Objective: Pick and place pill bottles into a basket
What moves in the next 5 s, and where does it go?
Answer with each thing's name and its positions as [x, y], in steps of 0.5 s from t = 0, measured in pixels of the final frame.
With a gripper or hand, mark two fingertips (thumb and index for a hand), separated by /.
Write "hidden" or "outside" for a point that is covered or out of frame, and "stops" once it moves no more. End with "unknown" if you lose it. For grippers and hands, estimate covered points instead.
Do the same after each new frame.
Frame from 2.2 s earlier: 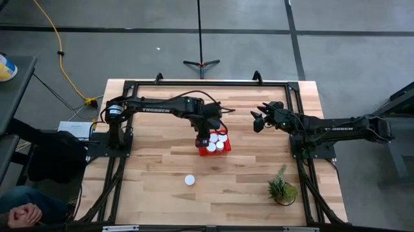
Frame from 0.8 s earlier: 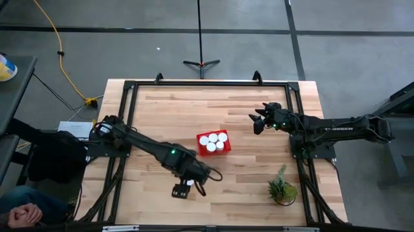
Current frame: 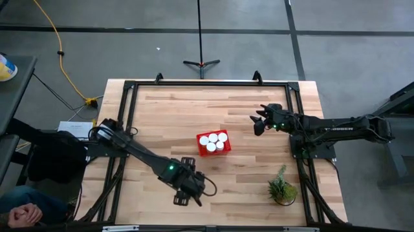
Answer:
robot's left gripper: [193, 174]/[190, 192] [193, 171]/[192, 188] [193, 172]/[191, 189] [193, 173]/[190, 190] [191, 172]/[188, 189] [192, 173]/[189, 189] [194, 173]/[190, 189] [193, 175]/[190, 187] [193, 176]/[191, 186] [198, 167]/[197, 178] [202, 154]/[202, 166]

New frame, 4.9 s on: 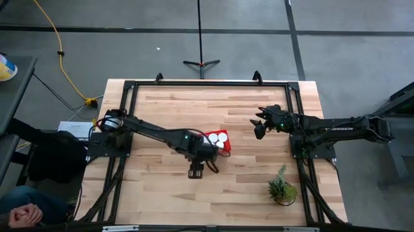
orange pill bottle with white cap: hidden hidden hidden hidden hidden hidden hidden hidden [179, 148] [172, 145] [171, 144]
hand on the left: [32, 205]/[40, 213] [32, 205]/[40, 213] [32, 205]/[40, 213] [32, 205]/[40, 214] [33, 206]/[41, 215] [34, 207]/[41, 215] [36, 209]/[44, 217] [39, 212]/[46, 218] [41, 214]/[49, 220] [41, 220]/[49, 224] outside
robot's left gripper: [201, 157]/[201, 167] [203, 150]/[203, 161] [203, 149]/[203, 159] [202, 150]/[203, 160] [204, 145]/[205, 155] [206, 142]/[206, 152] [204, 142]/[203, 152] [204, 144]/[203, 153] [197, 144]/[197, 153] [186, 144]/[188, 156] [189, 132]/[190, 135]
robot's right gripper: [250, 120]/[255, 115] [250, 120]/[255, 115] [250, 120]/[255, 115] [250, 121]/[255, 115] [250, 121]/[255, 115] [251, 121]/[256, 116] [251, 121]/[256, 116] [251, 121]/[256, 116] [251, 121]/[256, 116] [244, 124]/[247, 119] [233, 125]/[233, 125]

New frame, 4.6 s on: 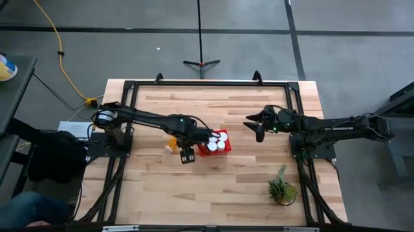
robot's left gripper: [186, 142]/[188, 153] [191, 131]/[191, 132] [188, 123]/[188, 124] [186, 118]/[187, 121] [186, 118]/[187, 121] [186, 119]/[187, 121] [185, 119]/[186, 121] [185, 117]/[187, 121] [183, 119]/[185, 123] [176, 125]/[183, 136] [172, 128]/[183, 136]
robot's right gripper: [243, 123]/[245, 118] [229, 128]/[229, 127] [211, 143]/[211, 143] [204, 151]/[204, 151] [202, 149]/[202, 149] [206, 149]/[206, 149] [208, 149]/[208, 149] [204, 149]/[204, 149] [222, 130]/[222, 130] [250, 108]/[250, 108] [252, 101]/[255, 98]

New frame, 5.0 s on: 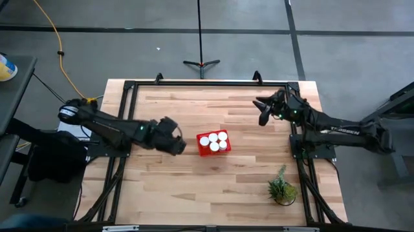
orange pill bottle with white cap: hidden hidden hidden [172, 145] [175, 145] [178, 145] [180, 144] stops
hand on the left: outside outside outside outside outside outside outside outside outside [9, 224]/[16, 226] [27, 214]/[35, 206]
robot's left gripper: [172, 128]/[183, 136] [167, 145]/[175, 152] [163, 149]/[171, 158] [164, 146]/[172, 156] [167, 147]/[174, 156] [172, 152]/[178, 161] [182, 155]/[188, 163] [180, 146]/[191, 150] [174, 146]/[186, 149] [174, 148]/[186, 150] [175, 150]/[187, 153]
robot's right gripper: [252, 101]/[255, 98] [253, 99]/[258, 94] [255, 97]/[260, 92] [256, 94]/[262, 90] stops

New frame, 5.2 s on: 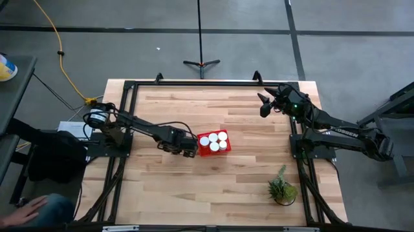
orange pill bottle with white cap: [182, 146] hidden hidden hidden hidden [208, 122] [211, 117] [211, 116] [213, 116] [215, 116] [216, 118]
hand on the left: [37, 213]/[47, 198] [23, 215]/[29, 206] [16, 215]/[21, 211] [16, 214]/[21, 209] [12, 213]/[17, 208] outside outside outside outside [5, 222]/[10, 226] outside
robot's left gripper: [175, 150]/[187, 153] [175, 151]/[185, 154] [174, 153]/[183, 157] [177, 156]/[185, 161] [191, 144]/[200, 147] [204, 134]/[212, 133] [209, 128]/[217, 126] [210, 128]/[218, 125] [212, 128]/[218, 125] stops
robot's right gripper: [257, 93]/[263, 88] [258, 93]/[263, 88] [258, 93]/[264, 88] [254, 98]/[258, 92] [247, 115]/[249, 102] [237, 122]/[239, 111] [224, 124]/[226, 114] [215, 123]/[217, 113] [214, 123]/[215, 114] stops

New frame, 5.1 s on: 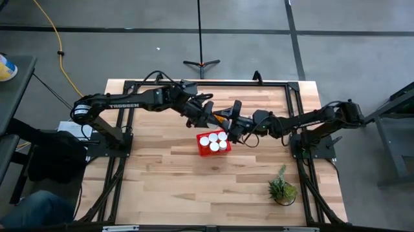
hand on the left: outside [5, 217]/[11, 218] [11, 207]/[21, 190] [10, 212]/[21, 194] stops
robot's left gripper: [214, 127]/[220, 124] [214, 127]/[221, 123] [216, 115]/[221, 112] [210, 108]/[214, 108] [199, 101]/[203, 106] [203, 111]/[199, 123] [209, 109]/[204, 124] [213, 112]/[208, 129] [213, 114]/[210, 131] [215, 114]/[212, 130] [216, 116]/[213, 132]
robot's right gripper: [212, 120]/[213, 113] [212, 119]/[213, 113] [214, 113]/[216, 106] [213, 114]/[216, 107] [212, 119]/[214, 112] [211, 124]/[212, 118] [211, 130]/[212, 123] stops

